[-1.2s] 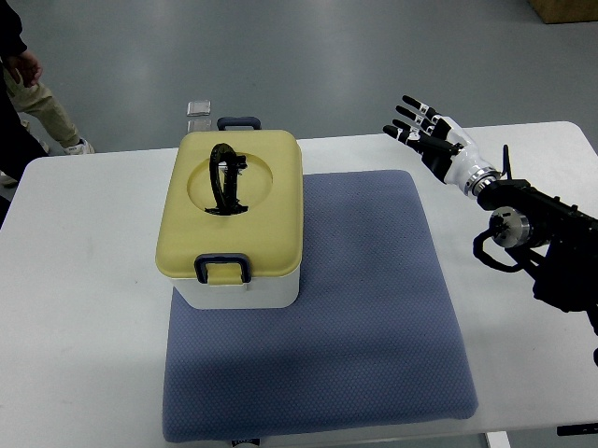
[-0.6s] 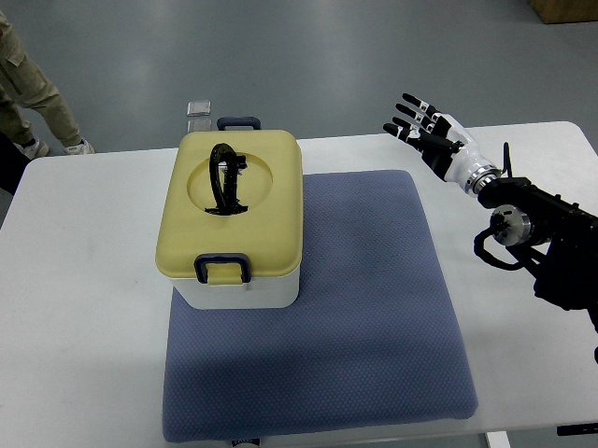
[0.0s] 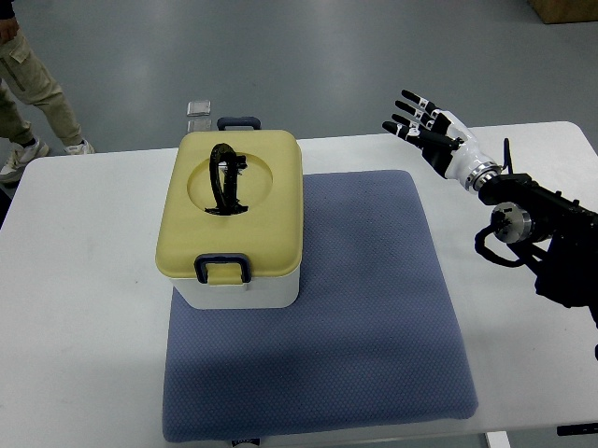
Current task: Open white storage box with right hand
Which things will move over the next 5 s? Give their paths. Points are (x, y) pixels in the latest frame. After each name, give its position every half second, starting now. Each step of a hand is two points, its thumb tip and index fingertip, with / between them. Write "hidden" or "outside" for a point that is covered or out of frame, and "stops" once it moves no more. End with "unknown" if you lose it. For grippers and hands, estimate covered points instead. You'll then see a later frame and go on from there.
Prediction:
yellow lid with black handle: (232, 201) (232, 201) (232, 201) (232, 201) (232, 201) (232, 201) (232, 201) (232, 201) (232, 201) (234, 202) (224, 174)
right white and black robot hand: (384, 125)/(403, 92) (364, 113)/(374, 67) (344, 102)/(346, 41) (283, 99)/(254, 21) (257, 124)/(206, 62) (248, 155)/(185, 122) (245, 167)/(185, 155) (241, 169)/(191, 168) (241, 168)/(207, 172) (237, 166)/(213, 169) (239, 133)/(215, 129)

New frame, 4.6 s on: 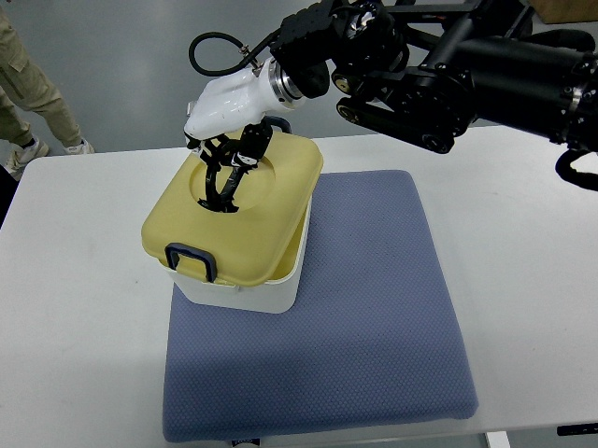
yellow lid with black handle: (235, 203) (221, 166) (343, 119) (372, 141) (401, 163) (390, 173) (388, 183) (386, 208) (394, 203) stops
right white and black robot hand: (235, 165)/(214, 168) (240, 124)/(216, 119) (367, 91)/(347, 81) (395, 114)/(375, 104) (422, 137)/(403, 127) (398, 149)/(376, 140) (396, 158)/(373, 149) (407, 183)/(372, 168) (419, 175)/(373, 141) (413, 119)/(406, 81) (409, 87)/(425, 48)
human hand on the left: outside outside (9, 5)/(4, 15) (14, 14)/(8, 26) (19, 24)/(13, 37) (13, 28)/(8, 39) (13, 29)/(9, 40) outside outside outside outside

